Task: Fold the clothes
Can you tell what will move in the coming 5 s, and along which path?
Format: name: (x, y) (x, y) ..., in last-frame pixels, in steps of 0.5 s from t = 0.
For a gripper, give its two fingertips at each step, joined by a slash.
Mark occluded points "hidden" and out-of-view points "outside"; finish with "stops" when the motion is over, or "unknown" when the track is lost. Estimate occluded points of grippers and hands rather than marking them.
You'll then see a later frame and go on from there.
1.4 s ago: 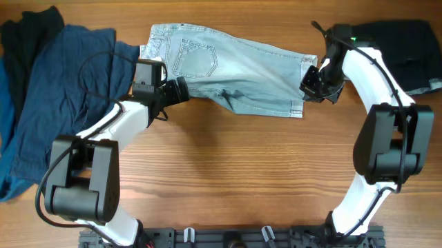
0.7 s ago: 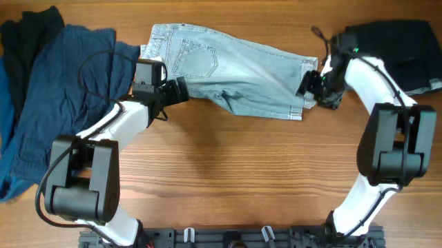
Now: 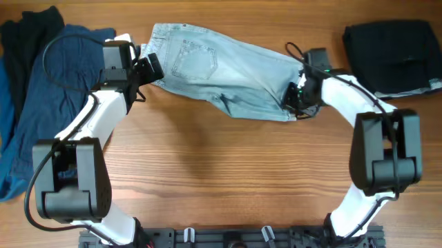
light blue denim shorts: (226, 72) (224, 73) (222, 74) (220, 74) (217, 73) (211, 73) (212, 74) (213, 74) (215, 71) (219, 60) (220, 58)
robot's left gripper: (128, 70)/(157, 61) (129, 78)/(158, 69) (130, 80)/(159, 71) (130, 80)/(160, 72) (131, 63)/(160, 55) (133, 49)/(162, 42) (132, 58)/(161, 50) (130, 64)/(159, 56) (123, 66)/(152, 57) (124, 69)/(153, 60) (108, 68)/(137, 58)
robot's right gripper: (287, 109)/(288, 109) (311, 79)/(312, 80) (203, 81)/(204, 80) (174, 75)/(199, 71) (227, 53)/(257, 58) (233, 100)/(239, 101) (236, 109)/(243, 110) (227, 119)/(227, 119) (236, 121)/(236, 121) (266, 52)/(276, 54) (220, 83)/(246, 98)

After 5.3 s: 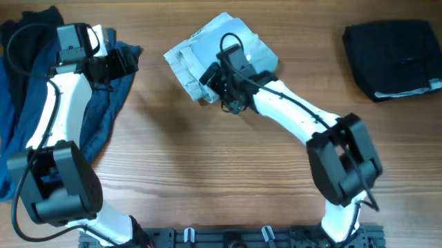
light blue denim shorts: (220, 58) (232, 56) (245, 54) (253, 53) (252, 50) (255, 50) (299, 26) (341, 20) (367, 41) (393, 63) (393, 63)
robot's right gripper: (202, 79)/(224, 100) (215, 96)/(219, 98) (291, 62)/(311, 75) (233, 84)/(250, 109) (255, 74)/(258, 81) (276, 74)/(276, 75) (305, 9)/(305, 10) outside (411, 13)/(412, 13) (421, 70)/(425, 102) (404, 10)/(439, 14)

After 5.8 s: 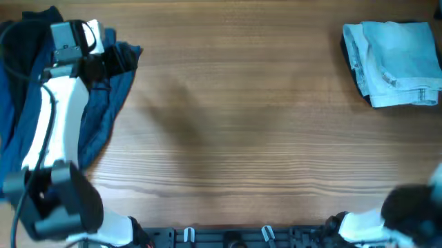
robot's left gripper: (104, 65)/(134, 55) (78, 110)/(118, 98) (75, 104)/(116, 92) (97, 113)/(136, 113) (110, 132)/(145, 131) stops
robot's right gripper: outside (396, 43)/(436, 47) (396, 43)/(436, 47) (395, 43)/(435, 47) (395, 43)/(435, 47) (395, 43)/(435, 47) (322, 52)/(376, 25) (298, 127)/(337, 113) (300, 134)/(337, 123) stops

